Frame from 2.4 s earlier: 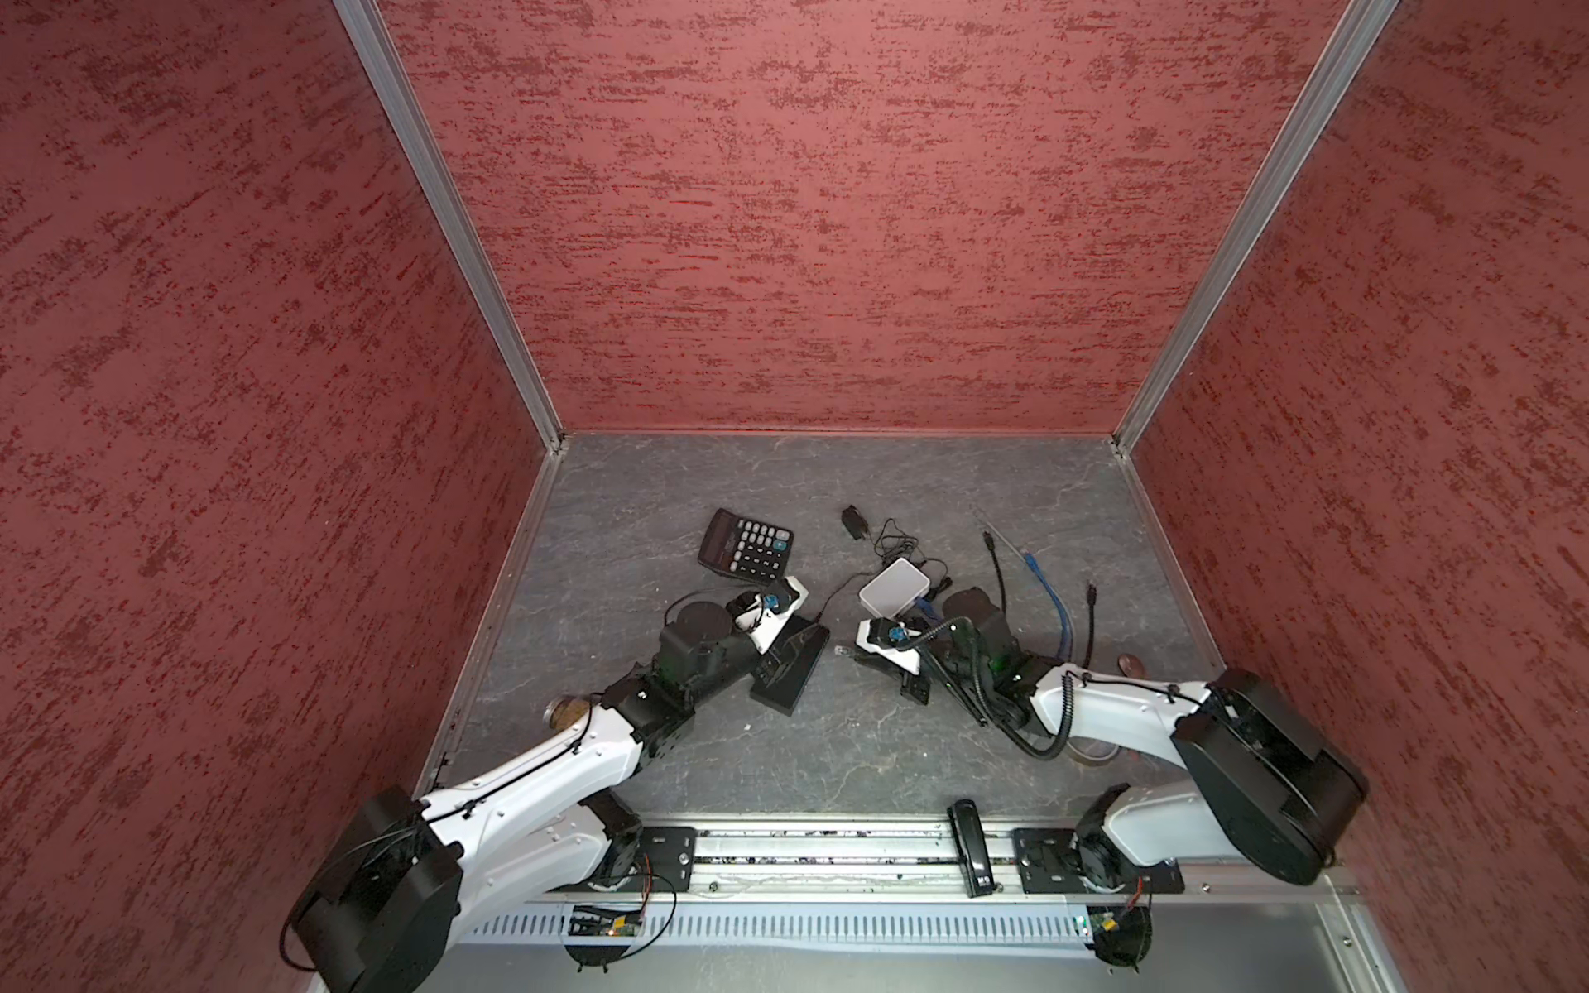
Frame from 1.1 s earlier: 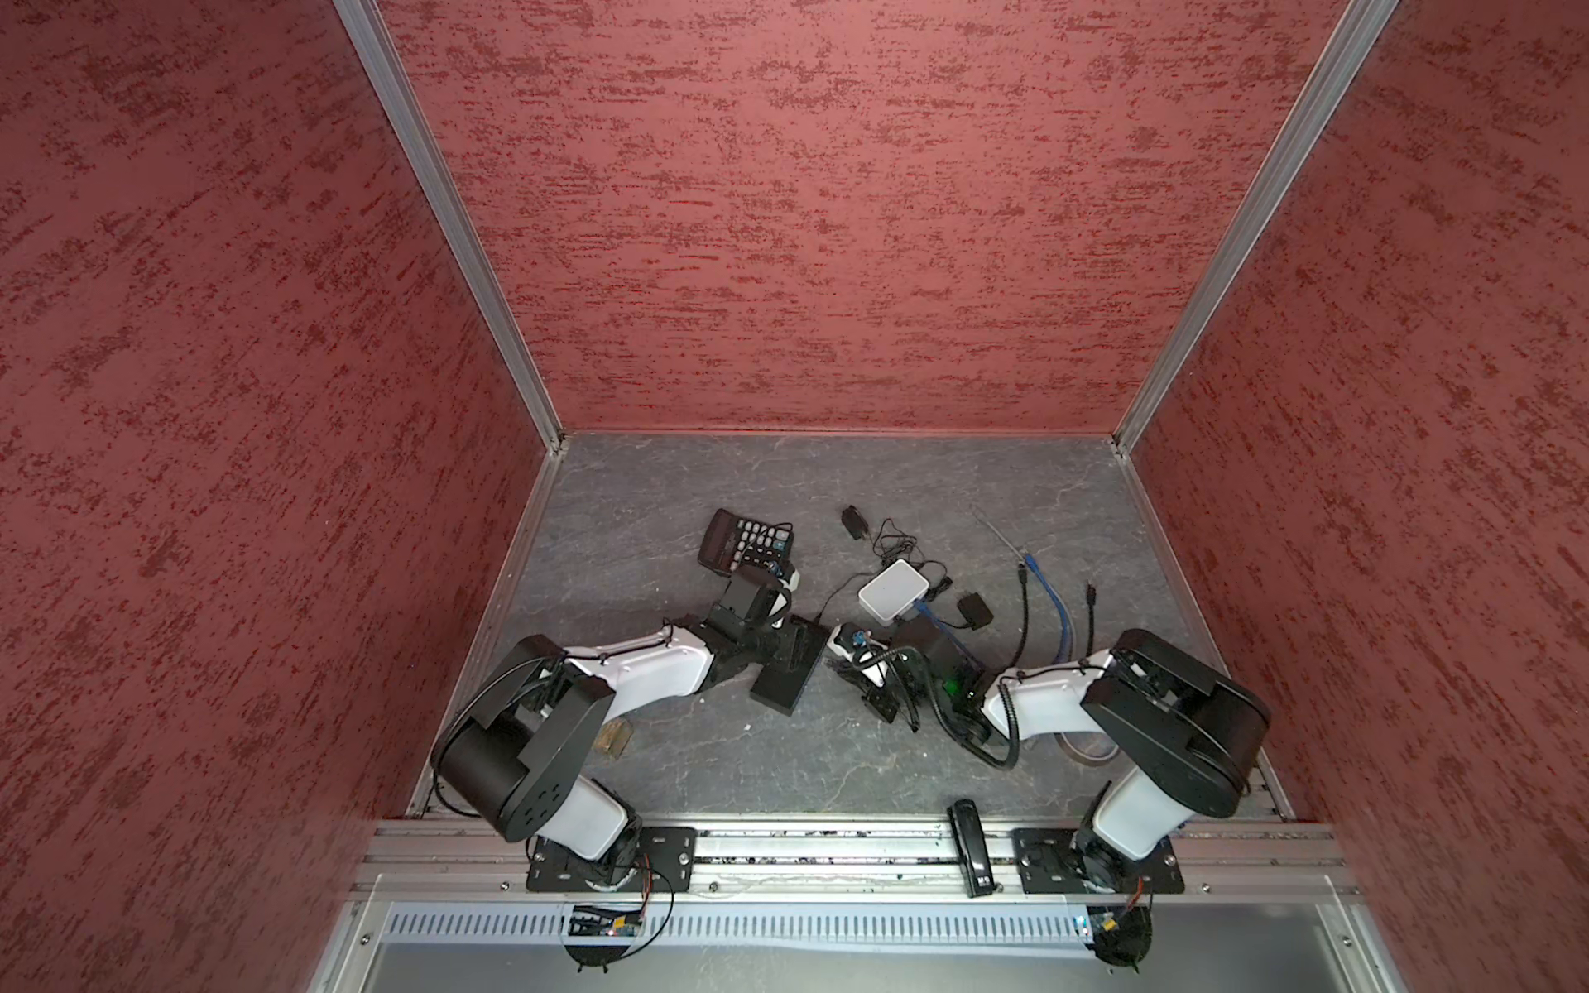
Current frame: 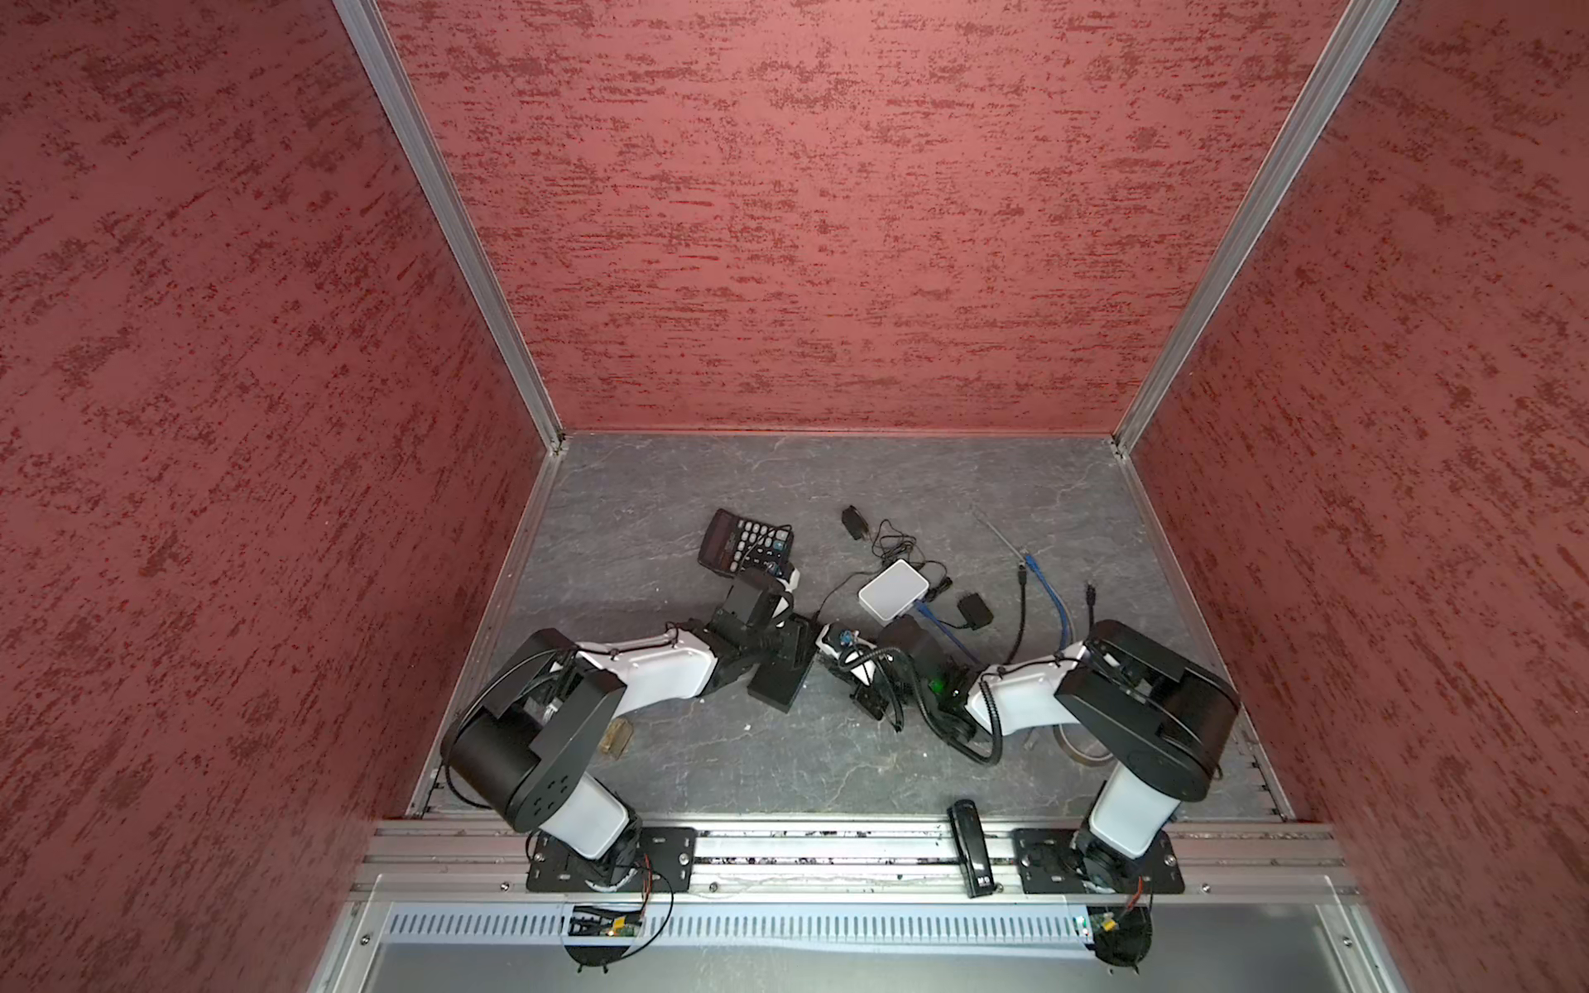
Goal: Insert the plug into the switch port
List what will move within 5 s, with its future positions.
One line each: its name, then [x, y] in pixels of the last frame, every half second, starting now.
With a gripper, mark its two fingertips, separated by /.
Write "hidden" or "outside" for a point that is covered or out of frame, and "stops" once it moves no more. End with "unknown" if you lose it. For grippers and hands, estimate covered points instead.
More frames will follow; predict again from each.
robot's left gripper: [783, 631]/[813, 639] [789, 629]/[818, 636] [791, 625]/[821, 632] [795, 622]/[824, 626] [798, 618]/[827, 624] [794, 617]/[825, 624] [785, 612]/[817, 617] [788, 592]/[820, 598] [780, 599]/[812, 605] stops
robot's right gripper: [832, 670]/[835, 665] [832, 666]/[835, 661] [832, 664]/[835, 659] [834, 660]/[837, 655] [833, 655]/[835, 650] [834, 652]/[837, 647] [831, 649]/[835, 645] [831, 647]/[834, 642] [821, 647]/[830, 633] [823, 618]/[840, 599] [885, 576]/[913, 564]

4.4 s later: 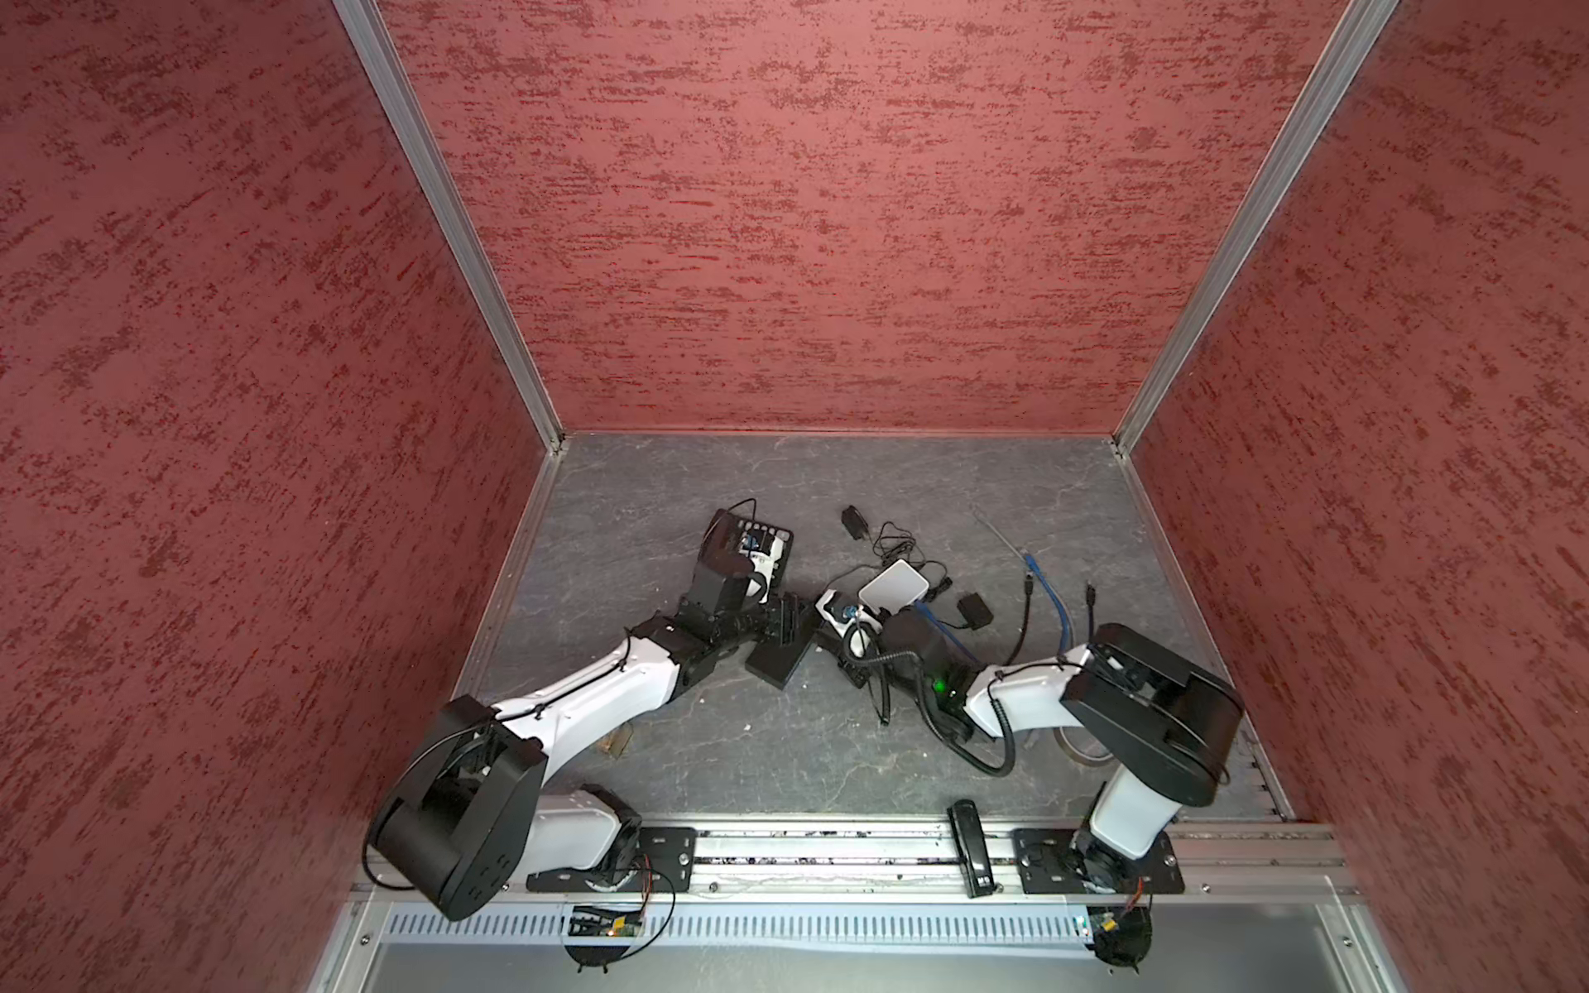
gray ethernet cable: [1030, 633] [1030, 633] [1030, 633] [1030, 633] [1030, 633] [1030, 633] [1028, 631] [1017, 624] [1002, 619] stops
robot's left gripper: [777, 598]/[810, 605] [776, 603]/[809, 611] [812, 618]/[845, 632] [824, 618]/[856, 636] [834, 607]/[864, 625] [835, 609]/[865, 628] [832, 609]/[862, 629] [819, 613]/[850, 634] [814, 614]/[846, 635] stops
robot's right gripper: [819, 628]/[835, 608] [872, 581]/[897, 566] [953, 611]/[980, 614] [1006, 685]/[1034, 697] [1025, 720]/[1051, 734] [1028, 730]/[1044, 738] [1003, 701]/[1010, 704] [935, 668]/[943, 671] [892, 659]/[908, 663] [872, 633]/[885, 628] [893, 616]/[902, 600]

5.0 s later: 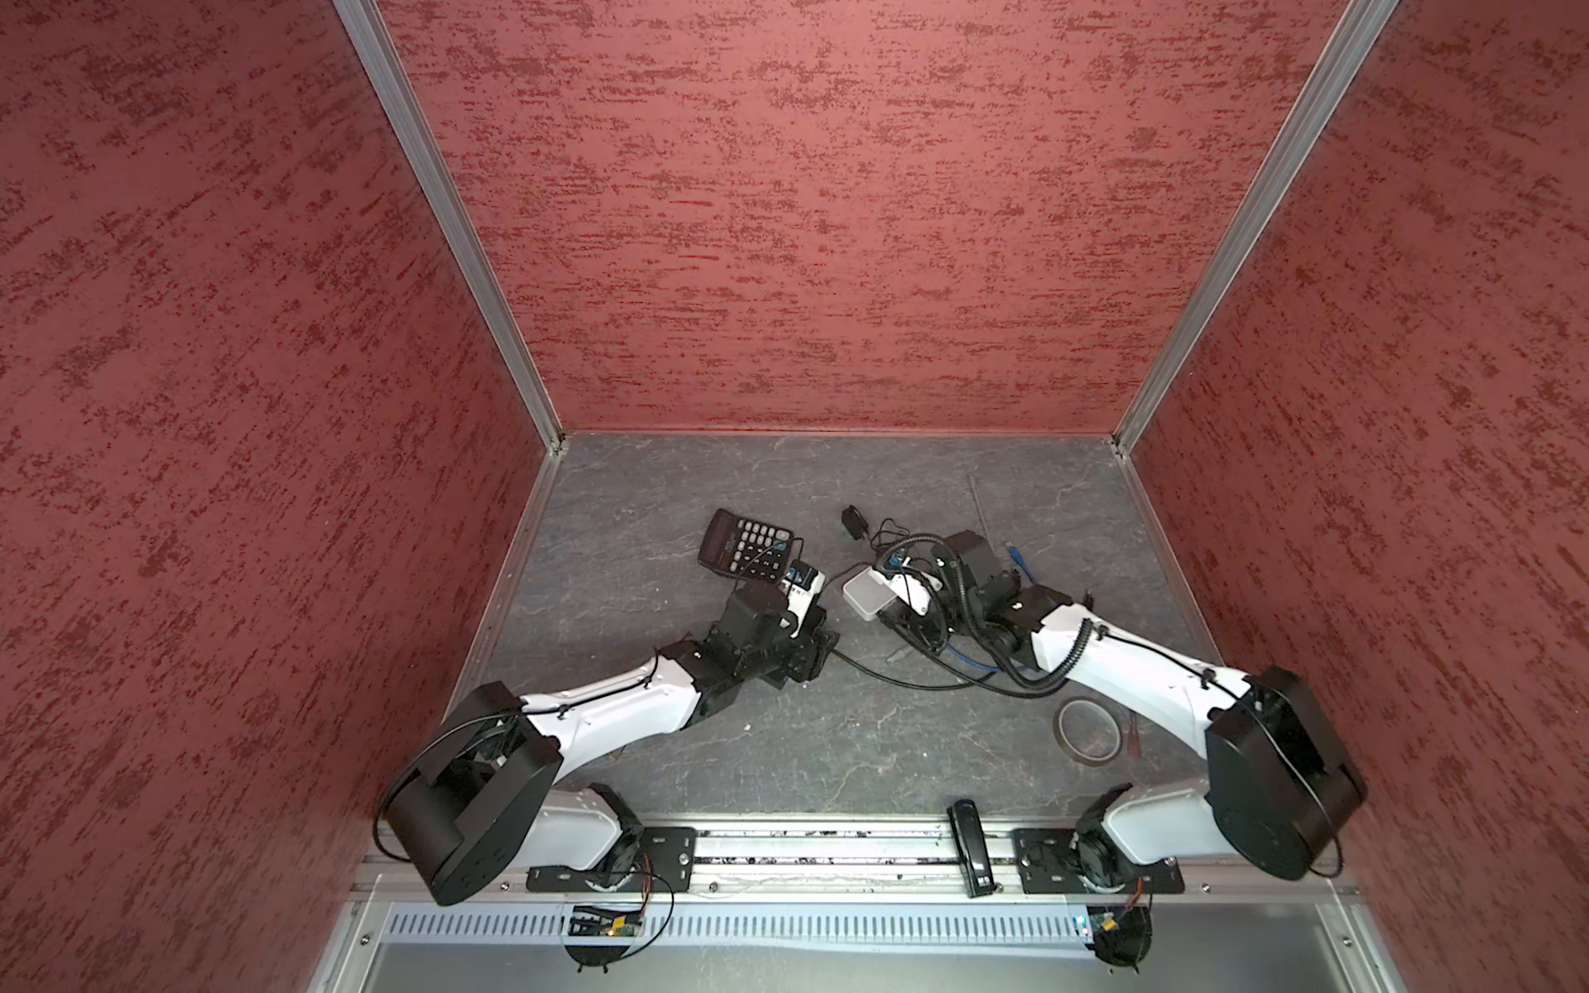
blue ethernet cable: [1008, 670] [1008, 670] [1008, 670] [1008, 670] [1010, 670] [1021, 667] [1031, 665] stops
gray ethernet cable: [996, 618] [996, 618] [996, 618] [996, 618] [999, 619] [1013, 623] [1026, 626] [1029, 629] [1036, 631] [1037, 635] [1010, 639]
robot's left gripper: [804, 619]/[836, 638] [802, 617]/[835, 636] [800, 616]/[833, 635] [800, 616]/[833, 635] [800, 618]/[833, 637] [800, 618]/[833, 637] [800, 618]/[833, 637] [801, 618]/[833, 637] [799, 622]/[831, 641] [812, 632]/[842, 659] [833, 642]/[854, 678]
robot's right gripper: [893, 616]/[902, 600] [935, 648]/[935, 629] [931, 647]/[929, 628] [928, 643]/[925, 626] [925, 647]/[922, 635] [931, 635]/[930, 631] [950, 642]/[949, 639] [958, 642]/[958, 640] [968, 627]/[968, 625] [956, 614]/[956, 612] [912, 640]/[912, 637]

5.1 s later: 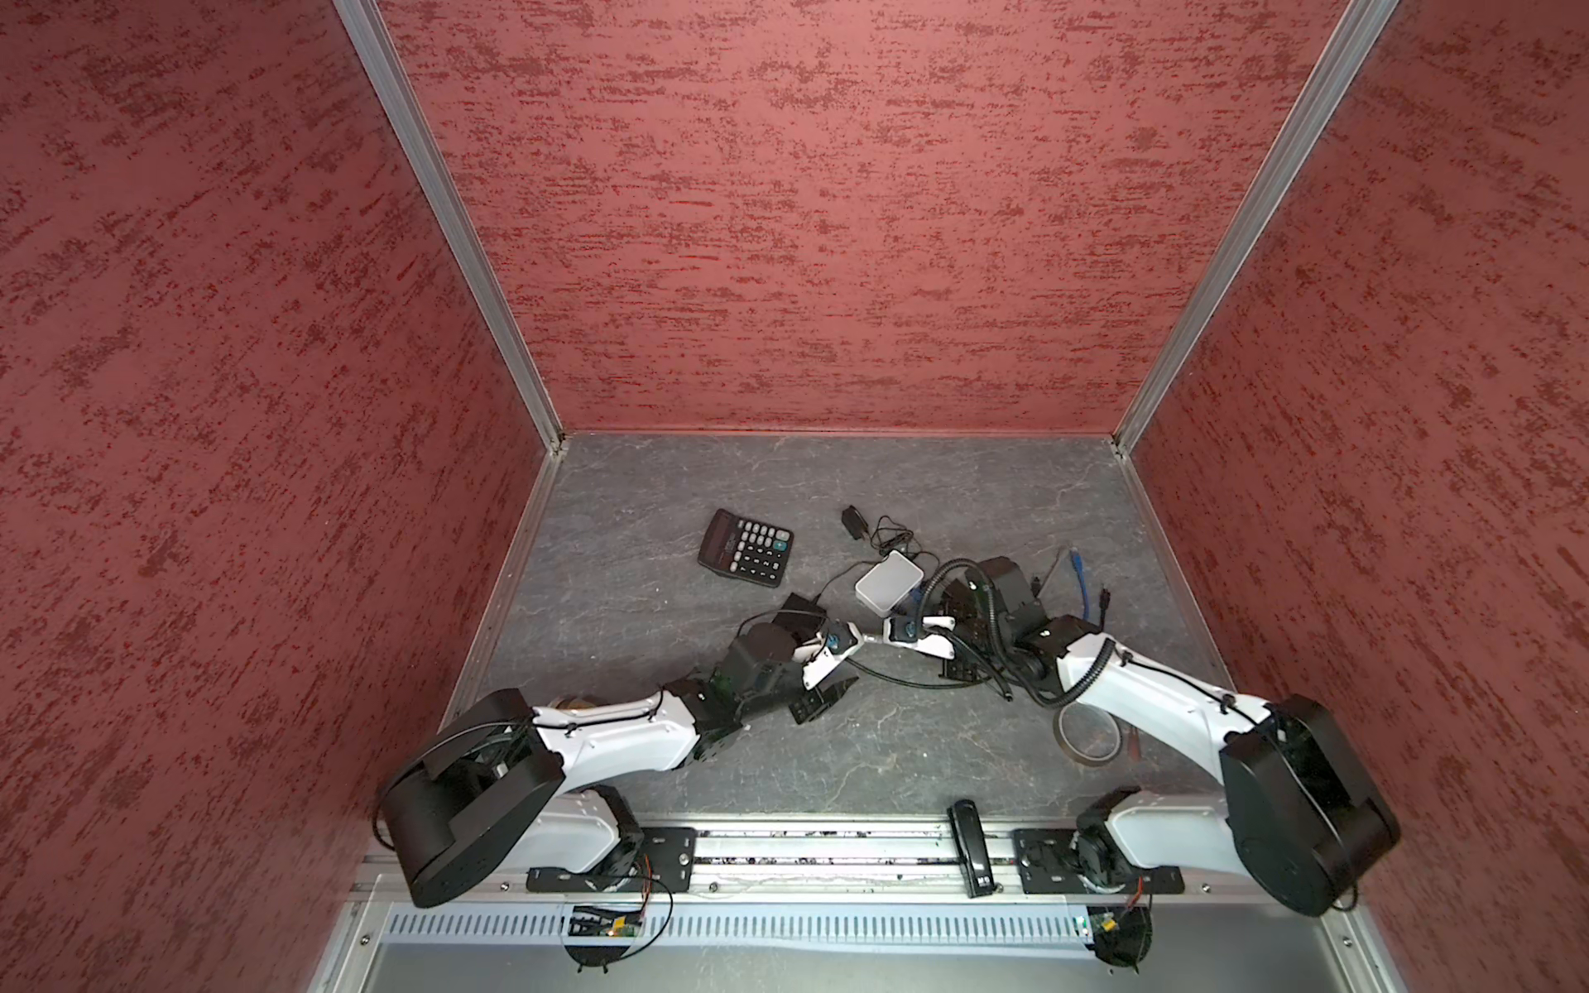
robot's left gripper: [834, 643]/[855, 679] [837, 656]/[852, 693] [845, 666]/[853, 690] [845, 671]/[851, 689] [850, 663]/[857, 682] [845, 673]/[851, 693] stops
robot's right gripper: [906, 644]/[906, 641] [890, 671]/[890, 668] [885, 673]/[885, 670] [886, 673]/[886, 670] [886, 677]/[886, 674] [887, 678]/[886, 675] [886, 676]/[885, 673] [883, 679]/[882, 671] [877, 691]/[876, 674] stops

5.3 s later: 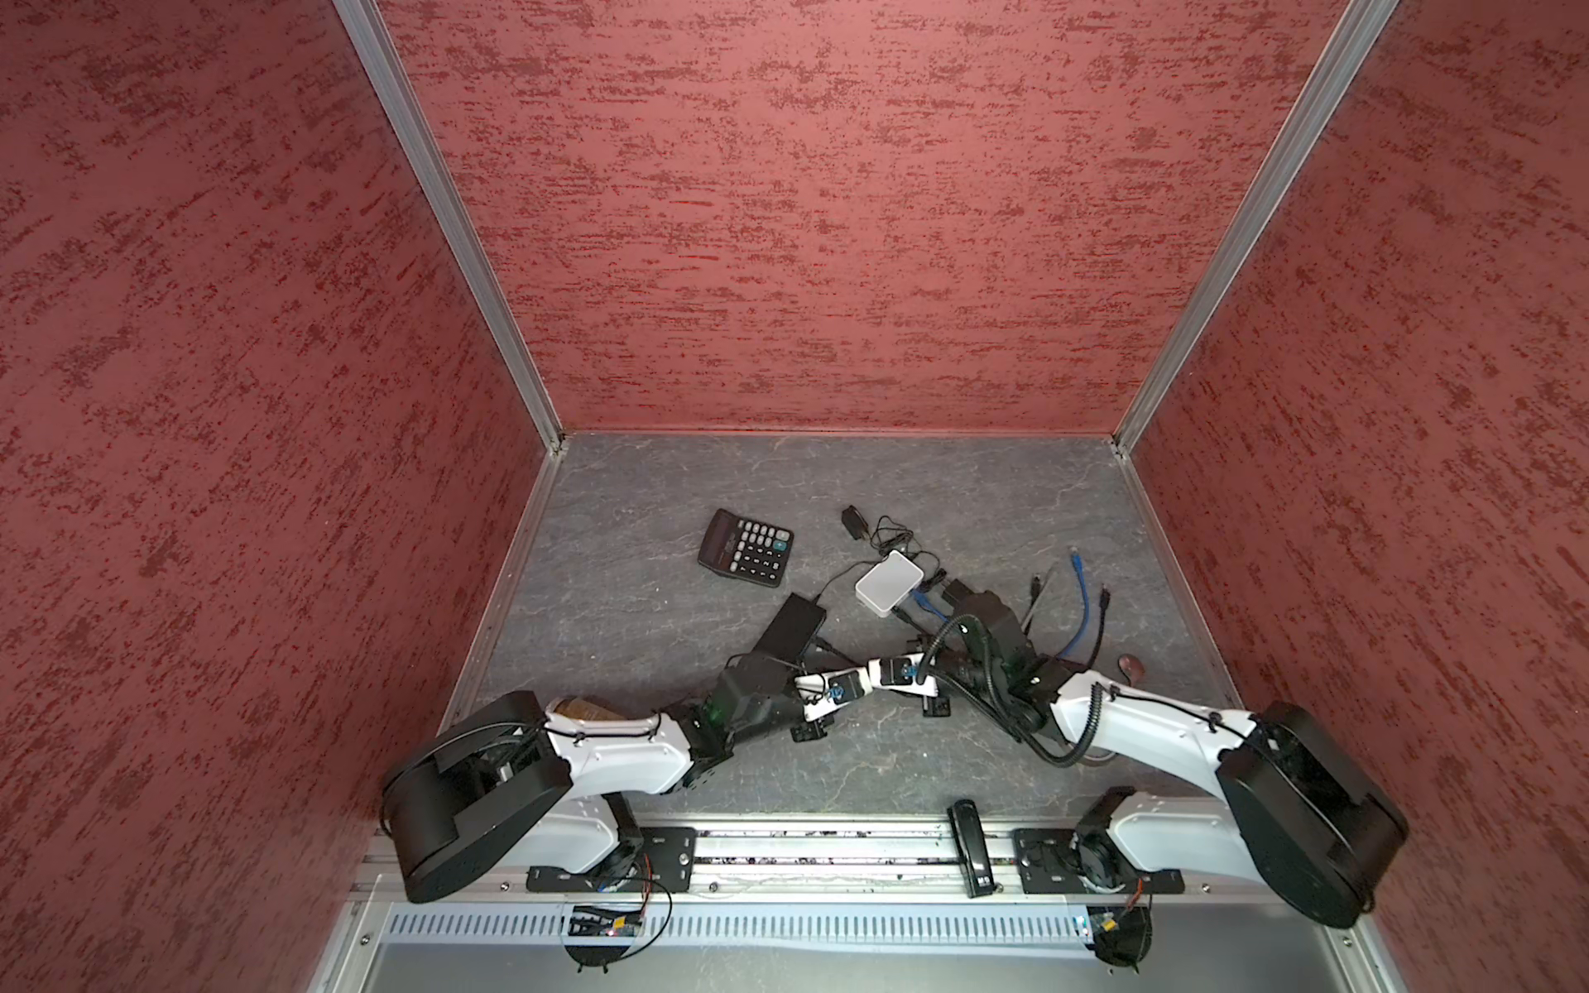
gray ethernet cable: [981, 655] [976, 660] [965, 680] [958, 691] stops
robot's left gripper: [852, 672]/[856, 685] [801, 622]/[824, 649] [747, 606]/[774, 616] [749, 629]/[774, 632] [759, 633]/[783, 635] [765, 631]/[788, 633] [770, 631]/[793, 633] [771, 629]/[794, 631] [775, 629]/[797, 630] stops
robot's right gripper: [868, 682]/[868, 676] [858, 671]/[858, 665] [838, 688]/[840, 682] [827, 682]/[830, 678] [819, 672]/[822, 667] stops

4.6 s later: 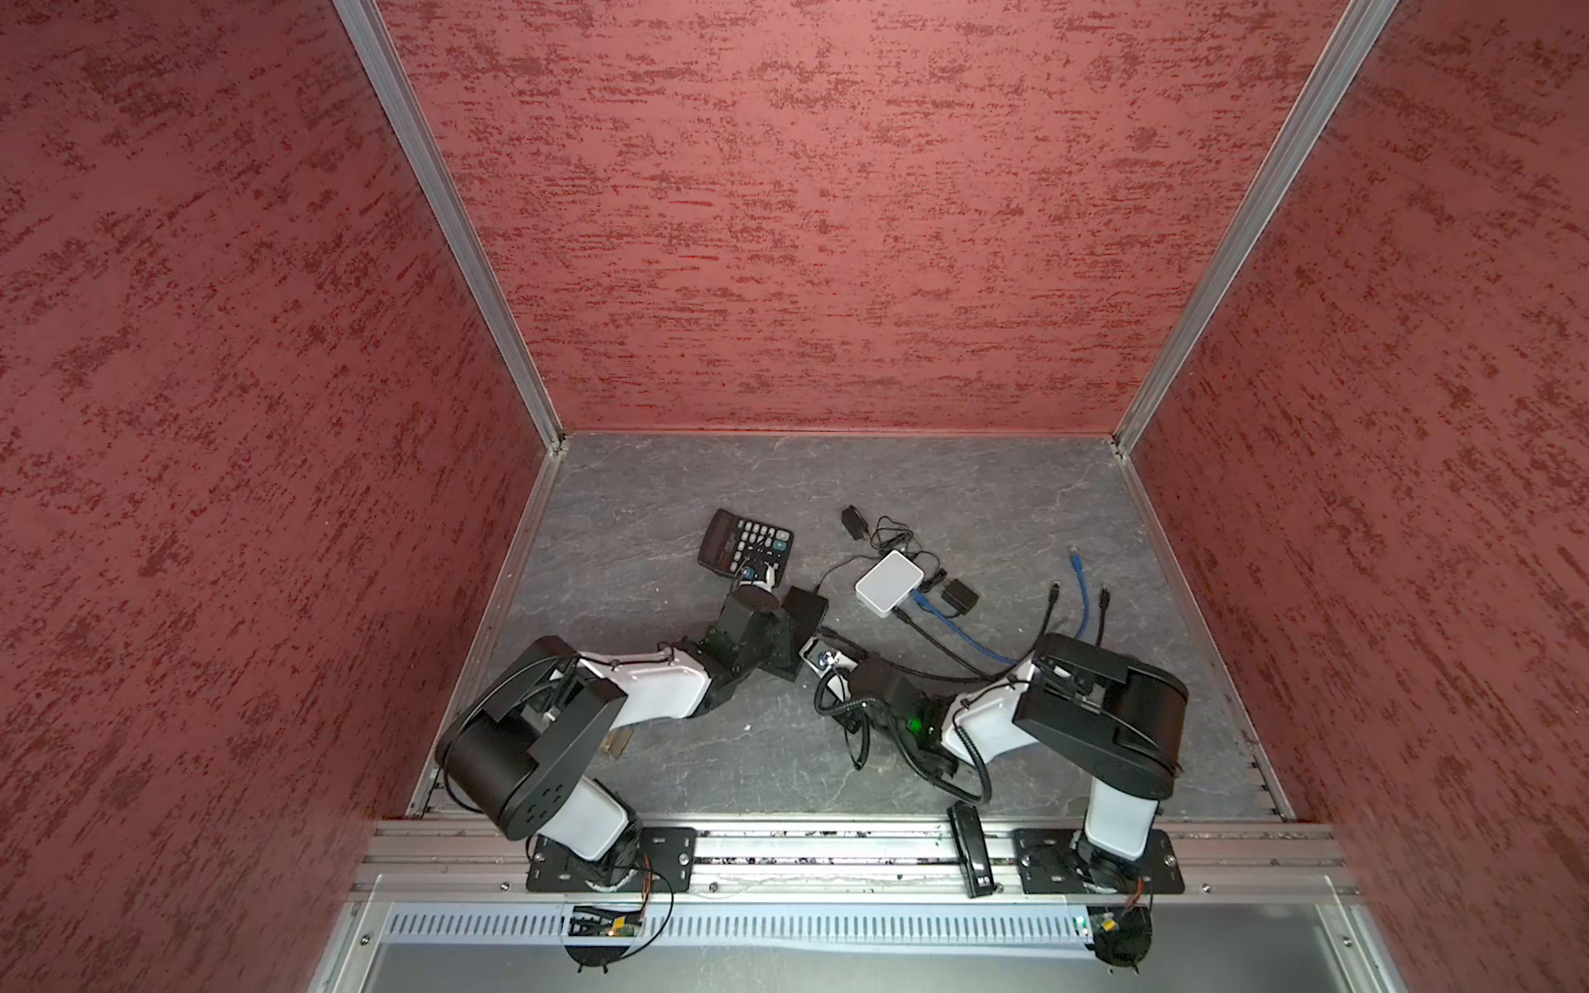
black network switch: [792, 633] [798, 629] [805, 622] [809, 617] [811, 614] [817, 615] [817, 614] [817, 613] [811, 617] [797, 633] [797, 633]
robot's left gripper: [775, 627]/[797, 628] [784, 620]/[806, 624] [793, 614]/[812, 620] [800, 609]/[818, 615] [802, 607]/[820, 613] [807, 608]/[824, 615] [807, 604]/[824, 610] [809, 600]/[829, 607] [800, 605]/[825, 613] [785, 590]/[830, 606] [742, 584]/[791, 596]
robot's right gripper: [822, 669]/[825, 665] [824, 667]/[827, 662] [829, 660]/[831, 656] [833, 654]/[836, 649] [835, 652]/[837, 647] [837, 649]/[839, 644] [836, 643]/[839, 639] [836, 643]/[839, 639] [833, 649]/[836, 645] [824, 662]/[826, 657] [814, 656]/[828, 633]

